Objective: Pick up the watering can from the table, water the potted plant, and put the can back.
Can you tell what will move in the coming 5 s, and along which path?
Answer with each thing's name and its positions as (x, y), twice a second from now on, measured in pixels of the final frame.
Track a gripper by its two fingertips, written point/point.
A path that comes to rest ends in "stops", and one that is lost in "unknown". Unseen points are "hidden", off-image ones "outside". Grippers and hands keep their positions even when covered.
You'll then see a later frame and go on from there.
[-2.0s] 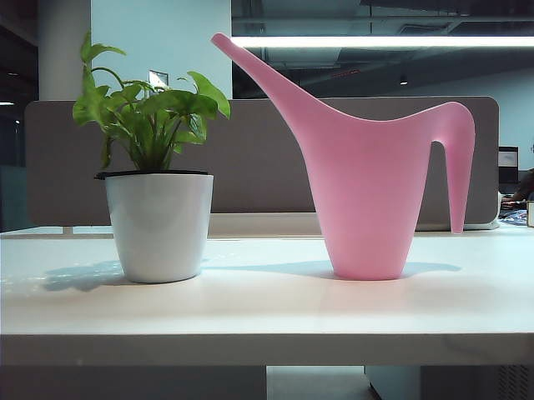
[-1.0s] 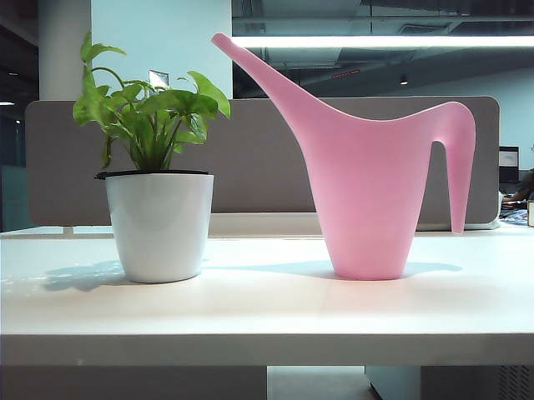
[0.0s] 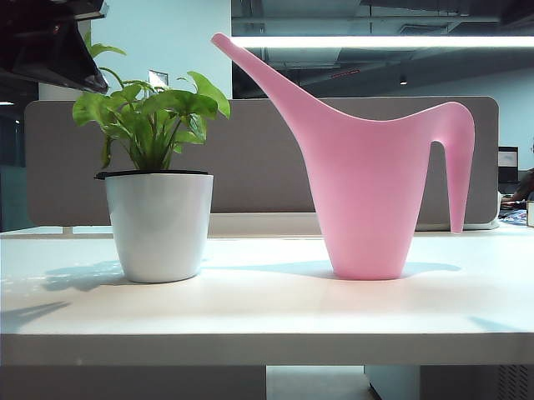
robot's left gripper: (106, 77)/(110, 77) (76, 33)/(80, 32) outside outside outside stops
robot's right gripper: (490, 16)/(493, 17) (501, 27)/(504, 27) (512, 31)/(518, 31) (518, 79)/(526, 78) (443, 159)/(466, 157) (444, 171)/(474, 165) (438, 147)/(474, 141) (431, 158)/(465, 153) (427, 162)/(459, 157) (426, 161)/(448, 158) (428, 159)/(444, 157)

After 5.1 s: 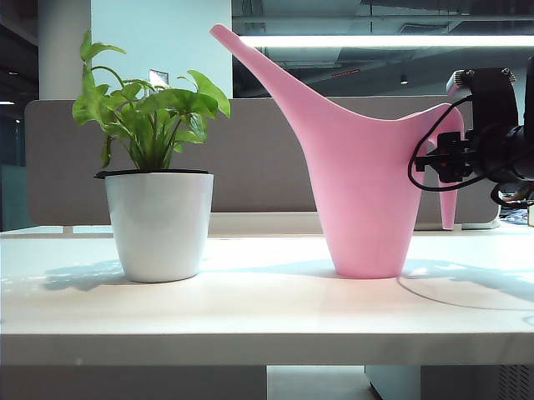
pink watering can: (359, 166) (363, 158) (372, 139) (375, 96) (360, 83) (369, 94) (371, 94) (371, 88) (363, 80) (353, 74) (348, 79)
robot's right gripper: (428, 160)/(444, 158) (433, 150)/(449, 148) (436, 122)/(452, 118) (435, 73)/(450, 68) (410, 45)/(424, 36) (411, 42)/(423, 31) (399, 29)/(411, 16) (393, 18)/(403, 3) (387, 5)/outside outside (377, 1)/outside

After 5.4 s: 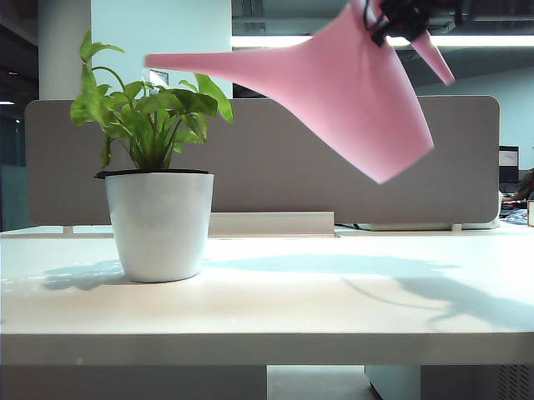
pink watering can: (343, 83) (331, 117) (331, 156) (333, 165) (334, 164) (333, 164) (329, 165) stops
robot's right gripper: (389, 37)/(402, 27) (405, 95)/(420, 92) (402, 152)/(417, 151) (403, 154)/(419, 153) (404, 158)/(420, 157) (403, 162)/(422, 162) (393, 168)/(424, 167) (400, 174)/(442, 172) (463, 187)/(468, 186) (507, 201)/(507, 201) (522, 177)/(522, 177)

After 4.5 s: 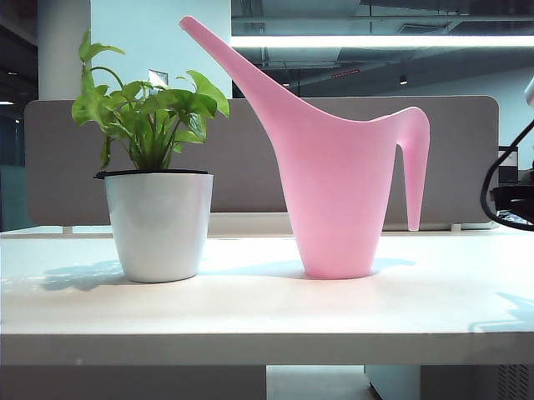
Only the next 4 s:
robot's left gripper: outside outside outside outside outside outside (12, 25)/(13, 24) outside outside
robot's right gripper: (507, 201)/(507, 201) (522, 182)/(522, 182) outside outside outside stops

